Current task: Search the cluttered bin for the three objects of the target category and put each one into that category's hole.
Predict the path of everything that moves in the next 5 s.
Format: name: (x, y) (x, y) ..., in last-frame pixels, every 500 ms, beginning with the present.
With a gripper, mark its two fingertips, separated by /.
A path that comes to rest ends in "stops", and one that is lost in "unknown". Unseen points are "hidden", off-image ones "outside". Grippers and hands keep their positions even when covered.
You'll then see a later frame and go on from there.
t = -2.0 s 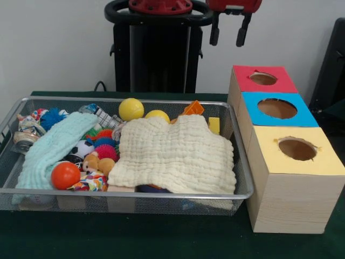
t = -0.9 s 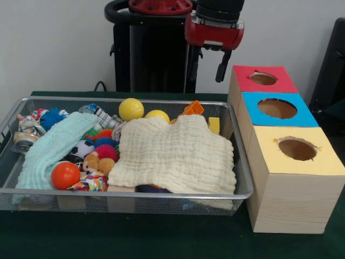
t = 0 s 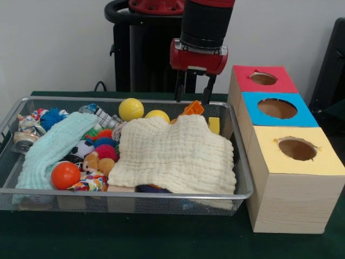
gripper: (198, 102)/(178, 100) (192, 120)/(171, 117) (188, 126)/(167, 123) (180, 110)/(158, 107) (157, 115)/(132, 110) (104, 148)/(79, 142) (101, 168)/(76, 165) (142, 174)/(118, 179) (164, 165)/(142, 172) (166, 154)/(144, 160) (156, 146)/(133, 151)

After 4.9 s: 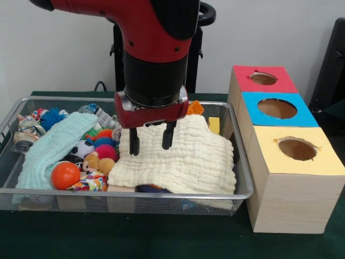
cream towel: (175, 156) (175, 156) (175, 156) (175, 156) (175, 156) (178, 159) (180, 160) (180, 162) (181, 163) stops
crushed plastic bottle with blue label: (186, 201) (186, 201) (186, 201) (186, 201) (186, 201) (192, 200) (194, 200) (196, 200) (198, 201) (200, 200) (203, 198)
gripper: (161, 149)/(138, 155) (145, 142)/(121, 145) (136, 148)/(111, 150) (140, 159)/(116, 163) (158, 168)/(137, 173) (178, 177)/(158, 183) (185, 179)/(165, 186) (185, 185)/(165, 192) (181, 195)/(179, 195) (184, 194)/(184, 194) (186, 192)/(186, 192)

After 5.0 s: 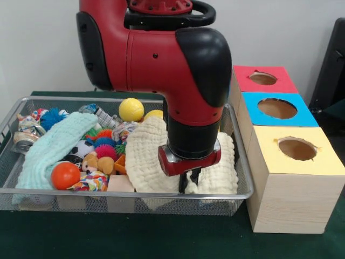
cream towel: (182, 162) (186, 158) (188, 155) (191, 152) (192, 145) (194, 138) (194, 132) (196, 129) (196, 126) (197, 122) (191, 118)
crushed plastic bottle with blue label: (203, 198) (207, 186) (210, 174) (212, 166) (213, 153) (215, 141) (215, 133) (214, 129) (213, 126) (211, 121) (198, 119)
gripper: (187, 191)/(186, 191) (192, 177)/(192, 177) (196, 165)/(196, 165) (198, 156)/(197, 156) (198, 140)/(198, 140) (199, 131)/(199, 131) (200, 123)/(200, 123) (199, 118)/(199, 118) (197, 115)/(197, 115) (196, 111)/(195, 111) (183, 107)/(183, 107)

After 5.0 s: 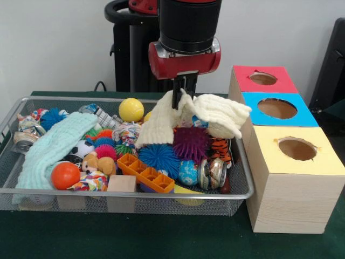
cream towel: (191, 118) (171, 120) (140, 119) (108, 121) (81, 129) (80, 134) (82, 134) (86, 131) (90, 130) (92, 142) (94, 161)
crushed plastic bottle with blue label: (198, 119) (173, 120) (139, 119) (103, 118) (80, 123) (81, 131) (83, 131) (88, 128) (93, 127) (95, 147) (99, 179)
gripper: (183, 107)/(182, 107) (156, 107)/(156, 107) (123, 107)/(123, 107) (82, 101)/(82, 101) (57, 106)/(57, 106) (60, 115)/(60, 115) (62, 115)/(62, 115) (68, 111)/(68, 111) (71, 110)/(71, 110) (74, 110)/(74, 110) (90, 109)/(65, 110)

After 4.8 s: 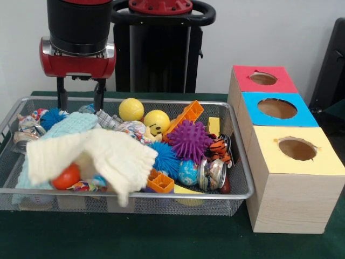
crushed plastic bottle with blue label: (97, 176) (102, 182) (103, 184) stops
gripper: (79, 110)/(73, 110) (90, 109)/(65, 110) (91, 109)/(65, 110) (88, 109)/(69, 110) (78, 108)/(78, 108) (82, 93)/(82, 93) (96, 87)/(96, 87) (125, 102)/(125, 102) (147, 135)/(147, 135) (164, 137)/(164, 137) (188, 134)/(188, 134)

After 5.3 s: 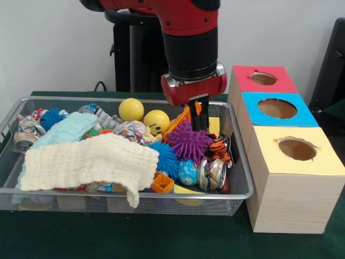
gripper: (199, 129)/(199, 129) (222, 108)/(222, 108) (221, 93)/(221, 93) (225, 92)/(225, 92) (227, 94)/(227, 94) (224, 101)/(224, 101) (218, 103)/(218, 103) (216, 103)/(216, 103) (215, 102)/(215, 102) (224, 98)/(205, 103) (219, 99)/(200, 104)

